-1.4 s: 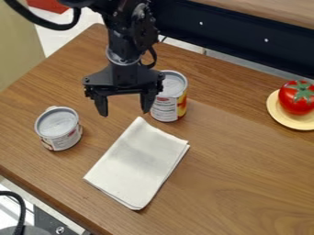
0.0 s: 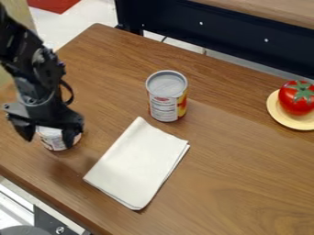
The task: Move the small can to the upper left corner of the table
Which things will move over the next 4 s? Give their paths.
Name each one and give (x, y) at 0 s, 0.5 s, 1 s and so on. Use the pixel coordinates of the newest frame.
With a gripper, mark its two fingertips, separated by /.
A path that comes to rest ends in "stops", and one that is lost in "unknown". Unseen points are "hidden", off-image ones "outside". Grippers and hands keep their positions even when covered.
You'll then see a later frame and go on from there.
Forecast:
small can with white label: (59, 129) (59, 125) (58, 118) (71, 113) (79, 108) (98, 95) (110, 83) (113, 79) (113, 78)
black robot gripper: (29, 141)/(69, 148) (22, 140)/(60, 148) (19, 136)/(54, 145) (39, 129)/(73, 140) (51, 126)/(86, 133) (72, 110)/(107, 116) (89, 95)/(123, 99) (94, 98)/(128, 101) (73, 98)/(111, 99)

